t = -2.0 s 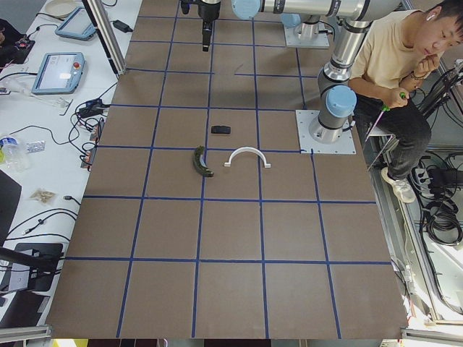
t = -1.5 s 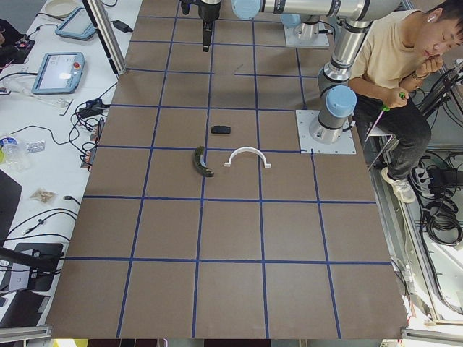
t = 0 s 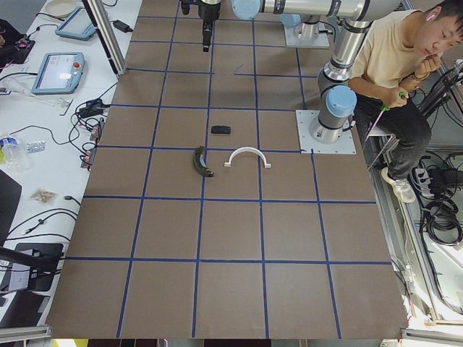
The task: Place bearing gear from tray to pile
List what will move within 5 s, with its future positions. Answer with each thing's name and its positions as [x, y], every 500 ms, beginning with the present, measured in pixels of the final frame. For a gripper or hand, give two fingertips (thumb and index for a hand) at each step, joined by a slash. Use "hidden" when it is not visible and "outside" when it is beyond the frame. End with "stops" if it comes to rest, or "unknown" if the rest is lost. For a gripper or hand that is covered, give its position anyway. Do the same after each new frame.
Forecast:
small black bearing gear: hidden hidden hidden hidden hidden hidden hidden [216, 72] [217, 78] [219, 84] [219, 84]
hand in image (person's left) on the right: [430, 57]/[437, 56] [429, 57]/[437, 56] [429, 57]/[437, 56] [433, 59]/[440, 57] [432, 56]/[440, 54] [432, 56]/[440, 54] [431, 56]/[439, 55] [432, 56]/[441, 54] [433, 57]/[442, 55] [430, 60]/[437, 59] [416, 70]/[420, 69]
robot's left gripper: [206, 52]/[207, 37] [206, 52]/[206, 37] [206, 52]/[206, 37] [206, 52]/[206, 37] [206, 52]/[206, 37] [206, 52]/[207, 37] [206, 52]/[207, 37] [211, 53]/[212, 38] [212, 52]/[213, 38] [213, 54]/[214, 39] [210, 71]/[210, 56]
robot's right gripper: outside outside outside outside outside [202, 18]/[202, 16] [209, 46]/[209, 44] [214, 69]/[213, 67] [221, 79]/[220, 76] [215, 72]/[214, 62] [207, 31]/[206, 22]

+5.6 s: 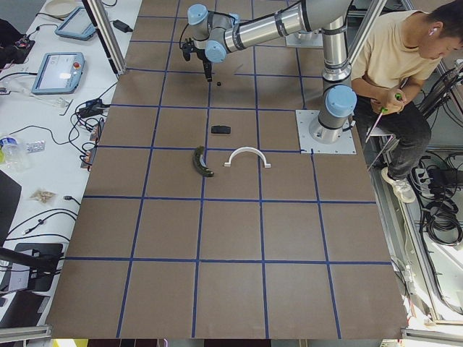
small black bearing gear: [219, 84] [219, 84] [219, 84] [217, 83] [215, 82] [213, 83] [211, 104] [211, 123] [214, 131] [216, 137] [217, 138]
hand in image (person's right) on the left: [401, 94]/[402, 103] [405, 113]/[406, 122] [410, 132]/[411, 140] [411, 125]/[412, 133] [410, 112]/[412, 120] [410, 99]/[411, 107] [408, 96]/[408, 104] [407, 92]/[405, 101] stops
hand in image (person's left) on the right: [397, 101]/[391, 109] [388, 110]/[382, 118] [379, 119]/[373, 126] [380, 119]/[374, 127] [383, 117]/[377, 127] [386, 115]/[379, 126] [384, 112]/[377, 122] [382, 110]/[376, 119] [382, 110]/[376, 120] [384, 109]/[377, 120] [387, 108]/[382, 118]
robot's left gripper: [210, 82]/[208, 69] [215, 87]/[214, 75] [216, 91]/[216, 79] [216, 91]/[217, 83] [216, 89]/[216, 85] [208, 85]/[209, 82] [204, 103]/[205, 99] [210, 131]/[211, 127] [214, 143]/[215, 139] [214, 140]/[214, 136] [213, 142]/[214, 135]
robot's right gripper: outside outside outside outside outside outside outside outside outside outside [209, 1]/[208, 0]

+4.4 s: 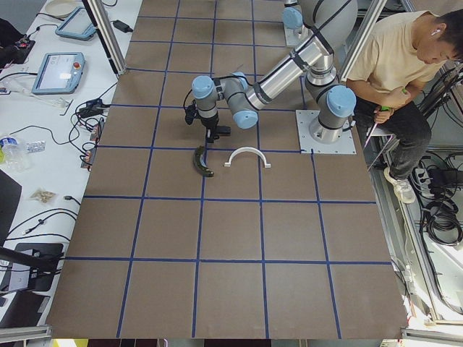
small black bearing gear: hidden hidden hidden [210, 34] [213, 54] [218, 68] [220, 78] stops
hand in image (person's right) on the left: [407, 92]/[406, 100] [408, 90]/[405, 99] [409, 89]/[403, 98] [409, 87]/[401, 97] [406, 85]/[398, 96] [406, 87]/[398, 97] [405, 88]/[398, 99] [404, 92]/[401, 102] [408, 96]/[406, 105] [413, 101]/[411, 111] [416, 103]/[413, 112]
hand in image (person's left) on the right: [383, 110]/[376, 120] [386, 108]/[381, 118] [390, 106]/[385, 116] [391, 104]/[388, 115] [388, 104]/[385, 114] [386, 105]/[383, 116] [383, 107]/[380, 118] [380, 109]/[375, 120] [384, 112]/[380, 122] [390, 116]/[387, 123] [391, 117]/[388, 125]
robot's left gripper: [214, 141]/[215, 137] [213, 141]/[214, 136] [209, 143]/[212, 128] [203, 112]/[205, 97] [205, 60]/[205, 46] [208, 48]/[210, 34] [221, 48]/[222, 34] [218, 49]/[219, 36] [215, 50]/[216, 36] [214, 63]/[214, 49] [211, 89]/[211, 77]
robot's right gripper: outside outside [206, 15]/[205, 14] [207, 36]/[207, 34] [211, 59]/[211, 58] [214, 74]/[215, 72] [218, 80]/[219, 78] [214, 76]/[217, 68] [206, 44]/[209, 37] [217, 8]/[219, 0] outside

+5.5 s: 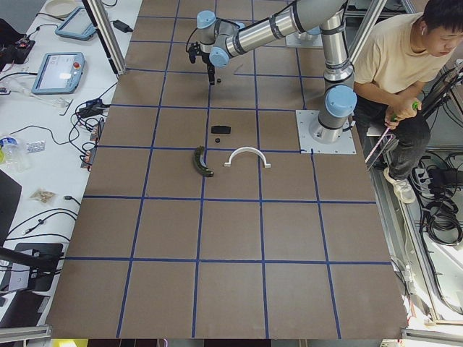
small black bearing gear: [218, 80] [218, 80] [219, 80] [219, 80] [217, 81] [216, 91] [223, 118] [224, 130] [224, 137] stops
hand in image (person's right) on the left: [417, 103]/[415, 113] [417, 103]/[414, 113] [419, 90]/[416, 100] [421, 81]/[419, 92] [424, 79]/[423, 89] [424, 88]/[423, 97] [419, 99]/[420, 108] [418, 103]/[419, 111] [418, 105]/[419, 112] [416, 104]/[417, 112] [414, 99]/[415, 107]
hand in image (person's left) on the right: [391, 118]/[387, 126] [393, 117]/[388, 126] [402, 112]/[401, 125] [410, 109]/[407, 120] [414, 109]/[414, 120] [413, 113]/[417, 124] [412, 117]/[416, 126] [412, 118]/[416, 127] [412, 119]/[416, 128] [428, 79]/[436, 84] [432, 64]/[440, 67]
robot's left gripper: [212, 86]/[211, 74] [217, 87]/[217, 75] [219, 88]/[219, 77] [220, 87]/[220, 79] [218, 84]/[218, 81] [214, 92]/[214, 88] [221, 121]/[221, 118] [224, 143]/[226, 139] [224, 141]/[225, 137] [224, 141]/[225, 137] [216, 130]/[222, 115]

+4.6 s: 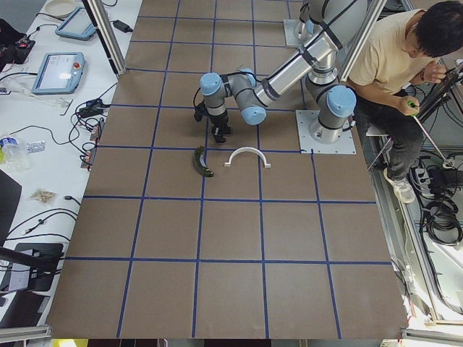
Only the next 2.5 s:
hand in image (person's right) on the left: [415, 103]/[417, 111] [414, 97]/[414, 106] [413, 91]/[412, 100] [412, 88]/[410, 98] [412, 94]/[409, 104] [412, 100]/[409, 109]
hand in image (person's left) on the right: [434, 64]/[443, 69] [431, 64]/[439, 66] [428, 64]/[435, 63] [425, 66]/[430, 63] [419, 74]/[424, 71] [413, 81]/[418, 78]
robot's left gripper: [223, 142]/[225, 134] [213, 116]/[218, 101] [206, 59]/[209, 44] [213, 49]/[214, 35] [212, 50]/[213, 36] [209, 51]/[209, 37]

